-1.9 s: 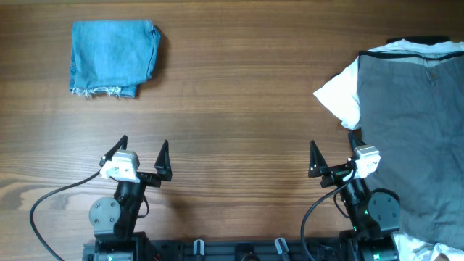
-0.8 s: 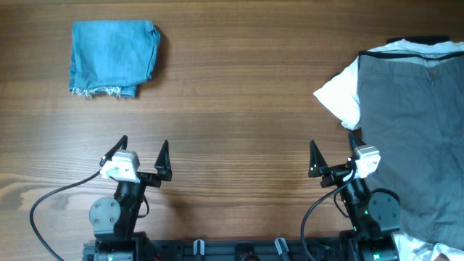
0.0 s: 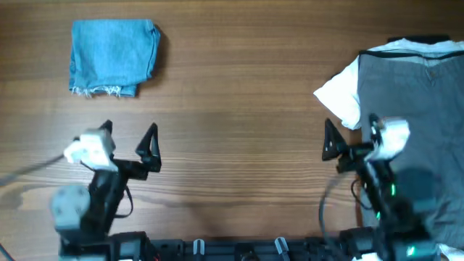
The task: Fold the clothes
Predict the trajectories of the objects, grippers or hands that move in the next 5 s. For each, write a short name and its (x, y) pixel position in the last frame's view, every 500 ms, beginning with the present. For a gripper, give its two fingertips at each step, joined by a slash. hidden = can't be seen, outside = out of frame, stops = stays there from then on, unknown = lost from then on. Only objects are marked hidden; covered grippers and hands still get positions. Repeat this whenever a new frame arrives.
grey shorts: (416, 146) (416, 146) (416, 146) (416, 146) (416, 146) (407, 146) (348, 140) (313, 137) stops
robot's left gripper: (113, 123)/(154, 126) (128, 109)/(163, 103) (133, 110)/(167, 104) (133, 112)/(167, 107) (137, 115)/(171, 109) (131, 96)/(166, 94) (95, 91)/(139, 88) (197, 81)/(225, 84) (256, 106)/(260, 109) (256, 99)/(262, 102) (219, 70)/(219, 70)
robot's right gripper: (327, 120)/(369, 114) (319, 47)/(355, 53) (354, 72)/(371, 80) (363, 69)/(371, 73) (360, 66)/(371, 72) (400, 33)/(401, 33) (200, 115)/(227, 96) (332, 52)/(364, 67) (317, 68)/(346, 83) stops

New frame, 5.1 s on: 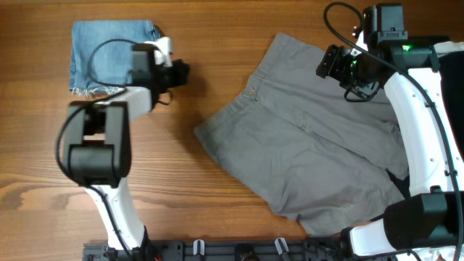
grey shorts: (313, 137) (313, 137) (251, 113) (238, 108) (240, 106) (241, 105) (241, 103) (241, 103) (241, 103) (249, 97) (254, 92)
robot's left gripper: (191, 67)/(191, 67) (246, 90)/(264, 100) (184, 77)/(184, 77) (168, 91)/(182, 90) (197, 130)/(213, 132) (195, 131)/(214, 134) (195, 130)/(216, 133) (184, 107)/(213, 111) (154, 101)/(188, 103) (154, 99)/(188, 101) (156, 123)/(186, 123)
robot's right gripper: (318, 69)/(345, 83) (318, 70)/(345, 84) (318, 74)/(344, 88) (317, 66)/(338, 76) (325, 47)/(326, 48) (334, 27)/(343, 38) (323, 46)/(324, 47) (330, 70)/(342, 80) (317, 131)/(327, 137) (317, 130)/(317, 131) (339, 89)/(350, 98)

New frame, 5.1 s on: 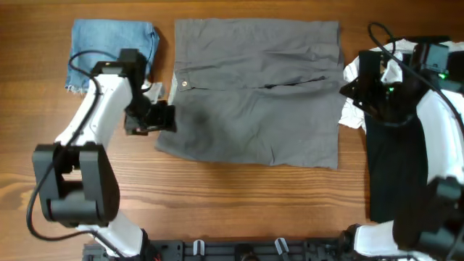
grey shorts: (254, 92) (257, 92) (257, 87) (257, 82) (256, 83) (255, 86) (255, 88) (255, 90) (255, 91) (251, 93) (250, 89)
robot's left gripper: (151, 132)/(177, 130) (172, 140)/(172, 140) (167, 123)/(167, 123) (163, 108)/(165, 108) (170, 115)/(179, 113) (172, 107)/(186, 105) (158, 132)/(175, 124) (150, 146)/(169, 137) (166, 148)/(166, 148) (157, 149)/(157, 149) (145, 150)/(145, 150)
robot's right gripper: (341, 91)/(353, 102) (331, 138)/(346, 153) (324, 130)/(324, 130) (339, 116)/(339, 116) (338, 119)/(339, 119) (330, 127)/(338, 135) (329, 144)/(341, 153) (330, 160)/(337, 166) (327, 160)/(338, 171) (310, 175)/(320, 186) (359, 117)/(360, 117)

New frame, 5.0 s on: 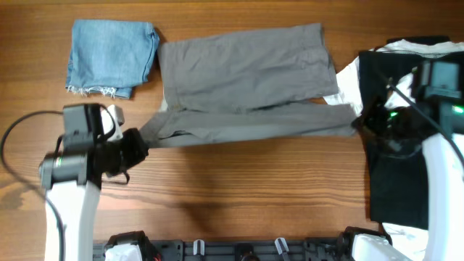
grey shorts: (249, 88) (266, 99) (274, 99) (274, 97) (271, 97) (268, 97) (255, 101) (228, 107) (217, 109) (219, 112) (232, 117)
robot's left gripper: (146, 147)/(146, 147) (144, 153)/(144, 153) (195, 128)/(211, 126) (191, 127)/(192, 127) (177, 129)/(177, 129) (156, 128)/(179, 120) (189, 129)/(190, 129) (139, 106)/(139, 106) (120, 121)/(145, 111) (116, 152)/(148, 136) (149, 162)/(172, 148)
robot's right gripper: (354, 123)/(354, 123) (367, 53)/(367, 53) (350, 48)/(351, 49) (351, 38)/(351, 38) (313, 34)/(313, 34) (305, 34)/(323, 40) (301, 86)/(312, 91) (267, 129)/(268, 130) (277, 106)/(279, 106) (302, 128)/(302, 128) (281, 101)/(284, 101)

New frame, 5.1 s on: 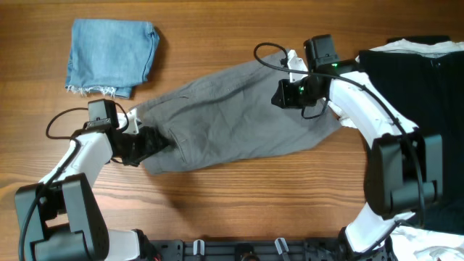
grey shorts: (235, 118) (231, 116) (221, 117) (224, 118) (224, 118) (232, 120) (269, 131) (292, 136) (295, 136) (295, 136) (276, 130)
robot's left gripper: (154, 151)/(168, 143) (134, 103)/(134, 103) (204, 94)/(205, 94) (199, 99)/(233, 92) (172, 112)/(187, 108) (203, 138)/(203, 138) (210, 130)/(216, 129) (219, 133)/(225, 131) (256, 133)/(256, 133) (238, 122)/(246, 119) (268, 159)/(269, 159)
robot's right gripper: (273, 101)/(276, 101) (276, 117)/(278, 117) (280, 117)/(282, 117) (275, 117)/(280, 117) (261, 130)/(263, 130) (220, 100)/(220, 100) (281, 131)/(281, 131) (314, 129)/(315, 129) (318, 130)/(331, 135) (336, 138)/(340, 141) (340, 108)/(347, 111)

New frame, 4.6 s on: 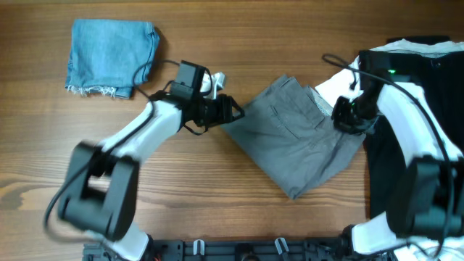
grey shorts: (295, 136) (271, 128) (261, 126) (261, 122) (259, 117) (256, 113) (253, 109) (197, 84) (133, 58) (115, 51) (113, 51)
robot's left gripper: (233, 118)/(245, 115) (252, 145)/(253, 145) (214, 76)/(220, 74) (234, 163)/(237, 163) (204, 77)/(215, 71) (231, 117)/(255, 104) (241, 116)/(242, 116) (120, 16)/(121, 15) (65, 49)/(75, 42) (94, 44)/(103, 42) (76, 89)/(130, 100)
robot's right gripper: (336, 128)/(341, 130) (338, 107)/(344, 110) (289, 134)/(290, 135) (290, 154)/(291, 155) (285, 86)/(291, 86) (290, 105)/(294, 105) (292, 114)/(294, 114) (297, 96)/(301, 96) (297, 99)/(301, 100) (310, 75)/(315, 74) (311, 116)/(349, 107)

